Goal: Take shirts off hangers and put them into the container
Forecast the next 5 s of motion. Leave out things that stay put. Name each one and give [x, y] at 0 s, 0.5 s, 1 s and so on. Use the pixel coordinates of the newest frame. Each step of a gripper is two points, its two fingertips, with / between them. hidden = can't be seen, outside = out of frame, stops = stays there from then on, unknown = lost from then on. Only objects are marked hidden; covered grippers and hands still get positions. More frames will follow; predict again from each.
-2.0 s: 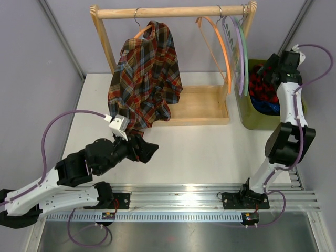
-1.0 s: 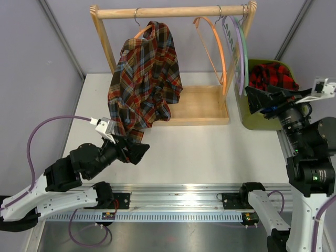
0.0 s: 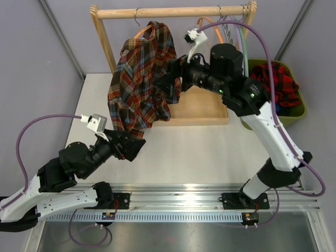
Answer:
brown plaid shirt: [144, 86] [144, 86] [144, 86] [144, 86] [146, 86] [147, 86] [146, 86] [145, 87] [148, 89] [150, 90] [151, 90]
robot's left gripper: [129, 132]/[145, 139] [125, 133]/[141, 139] [130, 119]/[130, 119] [105, 90]/[105, 90] [105, 71]/[105, 71] [131, 79]/[131, 79] [136, 86]/[136, 86] [87, 73]/[87, 73] [135, 79]/[135, 79] [146, 77]/[146, 77] [150, 80]/[150, 80]
robot's right gripper: [154, 82]/[171, 71] [135, 79]/[151, 72] [147, 89]/[147, 88] [164, 90]/[164, 90] [166, 97]/[166, 97] [165, 83]/[166, 83] [147, 73]/[147, 73] [148, 76]/[148, 76] [158, 77]/[158, 77] [157, 63]/[157, 63] [143, 69]/[160, 62]

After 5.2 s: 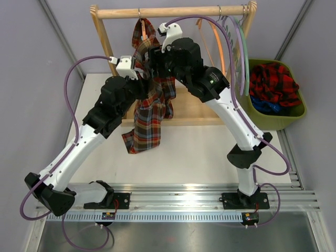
brown plaid shirt: [151, 90] [152, 90] [159, 89] [167, 95] [168, 97] [169, 95] [170, 94] [172, 91] [177, 113] [180, 133] [179, 136]
orange hanger with wavy bar: [148, 49] [150, 49] [160, 53] [167, 52] [168, 51] [168, 51] [167, 50] [174, 51] [177, 87] [174, 117] [171, 121]
robot's left gripper: [149, 81]/[149, 81] [149, 83]/[149, 83] [114, 104]/[123, 105] [110, 119]/[128, 121] [109, 122]/[127, 124] [109, 123]/[127, 125] [108, 125]/[126, 127] [109, 126]/[127, 128] [110, 125]/[127, 128] [137, 114]/[151, 120] [163, 109]/[175, 117]
robot's right gripper: [147, 65]/[161, 60] [147, 70]/[156, 67] [155, 67]/[165, 63] [175, 45]/[176, 44] [159, 36]/[174, 30] [168, 61]/[175, 58] [172, 58]/[174, 57] [179, 54]/[181, 53] [195, 99]/[197, 98] [181, 136]/[183, 135] [177, 137]/[179, 135]

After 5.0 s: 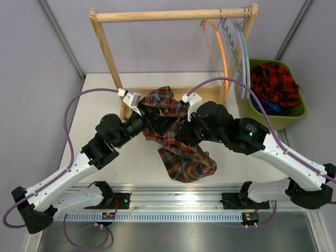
brown plaid shirt: [178, 136] [178, 136] [177, 136] [177, 132] [173, 117] [173, 114] [174, 114] [174, 113] [173, 117] [173, 128] [168, 132]
orange hanger with wavy bar: [171, 121] [172, 122] [171, 114] [171, 103] [166, 87] [164, 81] [151, 77] [138, 83] [138, 96] [145, 110] [121, 110]
robot's left gripper: [165, 109]/[177, 117] [171, 108]/[172, 108] [183, 93]/[183, 93] [179, 79]/[179, 79] [171, 58]/[171, 58] [170, 51]/[170, 51] [151, 45]/[151, 45] [113, 44]/[113, 44] [110, 64]/[110, 64] [117, 90]/[117, 90] [83, 99]/[83, 99]
robot's right gripper: [177, 137]/[179, 136] [176, 138]/[183, 133] [182, 145]/[194, 136] [187, 148]/[198, 140] [191, 151]/[203, 144] [199, 146]/[202, 144] [213, 141]/[213, 141] [237, 132]/[237, 132] [238, 129]/[238, 129] [239, 129]/[239, 129] [232, 131]/[232, 131]

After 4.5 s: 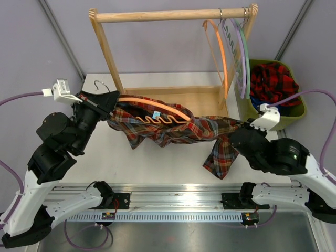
brown plaid shirt: [173, 129] [167, 132] [172, 142] [176, 146] stops
orange hanger with wavy bar: [145, 111] [119, 110] [149, 122] [167, 138] [171, 145] [175, 141] [177, 140] [176, 143] [177, 123] [181, 89] [188, 58]
robot's left gripper: [117, 91]/[117, 91] [80, 99]/[80, 99] [115, 99]/[115, 99] [156, 117]/[156, 117] [163, 122]/[163, 122] [179, 116]/[179, 117] [187, 119]/[187, 119] [174, 113]/[189, 122] [137, 109]/[155, 116] [126, 126]/[143, 131] [124, 130]/[139, 135]
robot's right gripper: [237, 129]/[237, 129] [232, 130]/[232, 130] [230, 131]/[230, 131] [218, 131]/[241, 131] [214, 127]/[237, 122] [185, 141]/[199, 132] [184, 144]/[190, 139] [190, 141]/[191, 141] [192, 131]/[193, 131] [184, 89]/[185, 89] [194, 63]/[195, 63]

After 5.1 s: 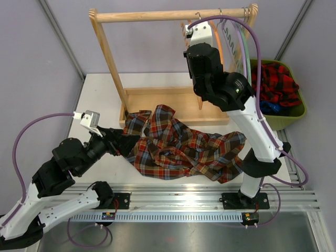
brown plaid shirt: [178, 148] [178, 148] [178, 148] [178, 148] [178, 148] [178, 148] [179, 148] [181, 148] [193, 143] [213, 141] [219, 141]
orange hanger with wavy bar: [194, 56] [193, 49] [192, 49] [190, 52] [189, 52] [187, 52] stops
robot's left gripper: [123, 130]/[139, 135] [124, 130]/[139, 135] [121, 131]/[137, 135] [121, 131]/[137, 135] [121, 132]/[137, 136] [122, 133]/[138, 137] [122, 134]/[138, 137] [124, 134]/[140, 137] [127, 132]/[144, 135] [135, 131]/[151, 135] [136, 131]/[151, 135]
robot's right gripper: [199, 59]/[200, 59] [202, 48]/[203, 48] [192, 52]/[193, 51] [188, 78]/[213, 71] [180, 144]/[200, 135] [176, 158]/[194, 153] [189, 156]/[189, 156] [217, 138]/[217, 138] [241, 120]/[241, 120] [276, 119]/[276, 119] [270, 109]/[270, 109]

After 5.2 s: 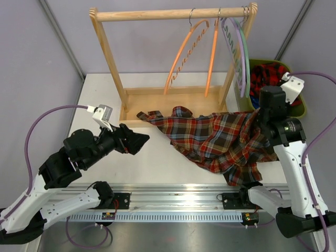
brown plaid shirt: [221, 141] [238, 126] [259, 96] [274, 80] [269, 86] [262, 100] stops
robot's left gripper: [134, 131]/[149, 136] [136, 131]/[151, 136] [144, 128]/[160, 134] [148, 126]/[165, 131] [151, 124]/[167, 128] [152, 125]/[168, 129] [149, 126]/[164, 130] [147, 127]/[161, 132] [149, 131]/[163, 136] [149, 134]/[162, 140] [148, 135]/[161, 141]
robot's right gripper: [275, 108]/[275, 108] [297, 76]/[297, 76] [330, 16]/[330, 16] outside [304, 15]/[304, 15] [270, 65]/[270, 65] [261, 74]/[268, 78] [261, 58]/[279, 67] [257, 82]/[276, 93] [245, 113]/[261, 125] [228, 119]/[243, 129]

